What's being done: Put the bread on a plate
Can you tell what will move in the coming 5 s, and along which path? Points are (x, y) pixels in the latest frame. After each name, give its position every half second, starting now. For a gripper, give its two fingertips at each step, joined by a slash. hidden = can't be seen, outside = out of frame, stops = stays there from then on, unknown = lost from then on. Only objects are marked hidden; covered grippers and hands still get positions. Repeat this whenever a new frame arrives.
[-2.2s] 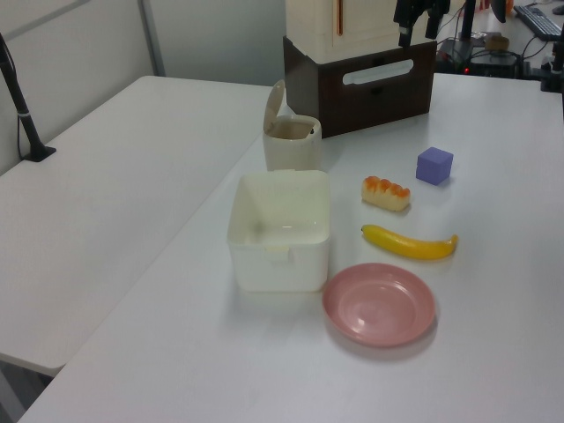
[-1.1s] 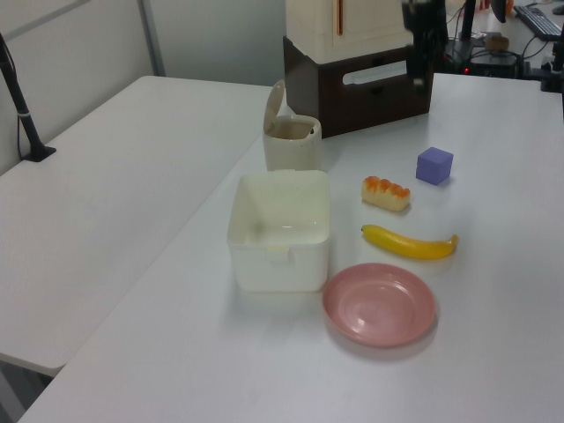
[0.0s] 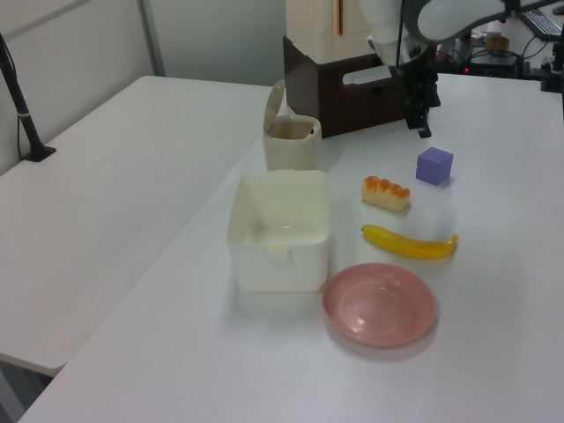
bread roll with orange top: (386, 194) (386, 194) (386, 194) (386, 194) (386, 194) (386, 193) (385, 191) (385, 184) (385, 209) (387, 254) (392, 284)
gripper: (436, 107)/(427, 135) (436, 113)/(430, 142) (435, 118)/(429, 148) (417, 134)/(416, 163) (392, 157)/(389, 185) (387, 176)/(385, 202) (387, 188)/(386, 195) (383, 179)/(382, 183) (388, 211)/(387, 215) (385, 253)/(385, 258) (391, 284)/(390, 289)

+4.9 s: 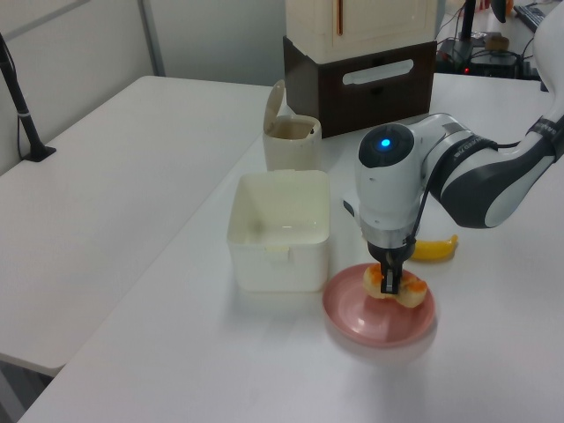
bread roll with orange top: (395, 286) (382, 282) (381, 298) stops
gripper: (394, 284)/(393, 289) (382, 279)/(380, 286) (383, 260)/(376, 299) (360, 220)/(344, 255) (384, 103)/(361, 123) (429, 37)/(401, 50) (448, 17)/(418, 25) (446, 17)/(418, 24) (446, 17)/(418, 24) stops

